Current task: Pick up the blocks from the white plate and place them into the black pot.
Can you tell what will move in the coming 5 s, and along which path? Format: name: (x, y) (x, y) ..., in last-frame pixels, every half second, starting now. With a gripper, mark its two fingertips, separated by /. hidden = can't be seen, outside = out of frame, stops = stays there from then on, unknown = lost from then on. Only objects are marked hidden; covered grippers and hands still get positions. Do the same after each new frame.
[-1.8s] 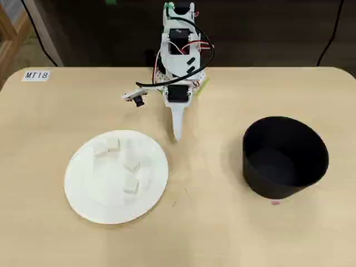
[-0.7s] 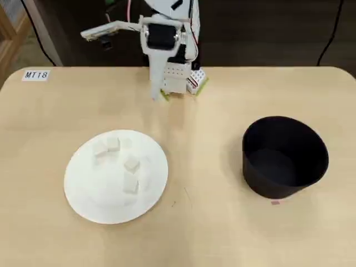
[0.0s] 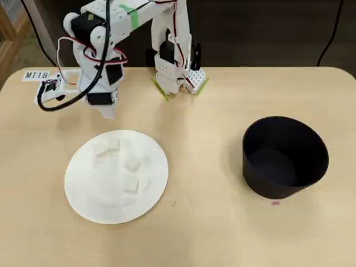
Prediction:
small white cube: (113, 144) (113, 144) (113, 144) (113, 144) (112, 146) (99, 149) (194, 138) (269, 134) (269, 157) (269, 176) (269, 176)
gripper: (111, 116)/(111, 116) (112, 123)/(111, 138) (115, 124)/(114, 153) (120, 129)/(120, 154) (119, 133)/(118, 146) (107, 142)/(106, 149) (196, 124)/(198, 127) (270, 133)/(276, 135) (276, 142)/(290, 145) (262, 139)/(263, 139) (127, 128)/(127, 128)

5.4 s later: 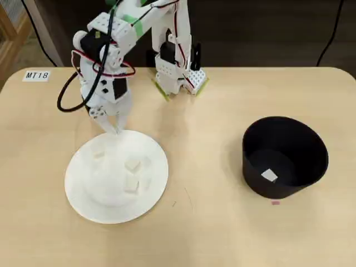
small white cube: (97, 151) (97, 151) (97, 151) (98, 151) (98, 151) (132, 163) (271, 140) (283, 142) (283, 159) (285, 174) (285, 174)
gripper: (116, 133)/(116, 133) (108, 141)/(84, 150) (108, 139)/(83, 153) (108, 139)/(88, 152) (101, 146)/(94, 150) (108, 165)/(101, 169) (279, 136)/(285, 137) (277, 144)/(283, 145) (274, 139)/(282, 139) (183, 144)/(183, 144) (142, 141)/(142, 141)

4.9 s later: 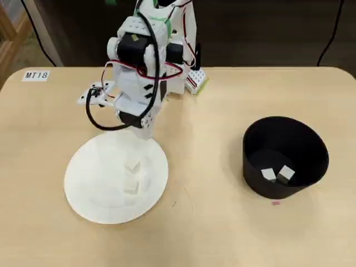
small white cube: (132, 164) (132, 164) (132, 164) (132, 165) (131, 170) (208, 152) (284, 133) (289, 142) (275, 157) (265, 170) (265, 170)
gripper: (146, 138)/(146, 138) (132, 153)/(132, 153) (134, 155)/(121, 168) (133, 161)/(122, 171) (132, 169)/(126, 174) (164, 138)/(160, 139) (289, 130)/(296, 129) (289, 153)/(297, 153) (268, 147)/(274, 147) (158, 139)/(158, 139) (140, 161)/(140, 161)

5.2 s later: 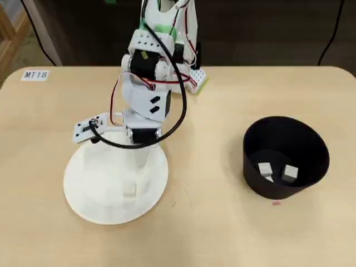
small white cube: (130, 189) (130, 189) (130, 189) (129, 190) (194, 167) (281, 139) (278, 148) (279, 159) (279, 169) stops
gripper: (139, 168)/(139, 168) (128, 173)/(128, 194) (131, 177)/(132, 198) (128, 181)/(128, 189) (216, 163)/(220, 160) (293, 138)/(302, 137) (279, 147)/(288, 148) (279, 145)/(304, 148) (227, 141)/(227, 141) (181, 129)/(181, 129) (177, 135)/(177, 135)

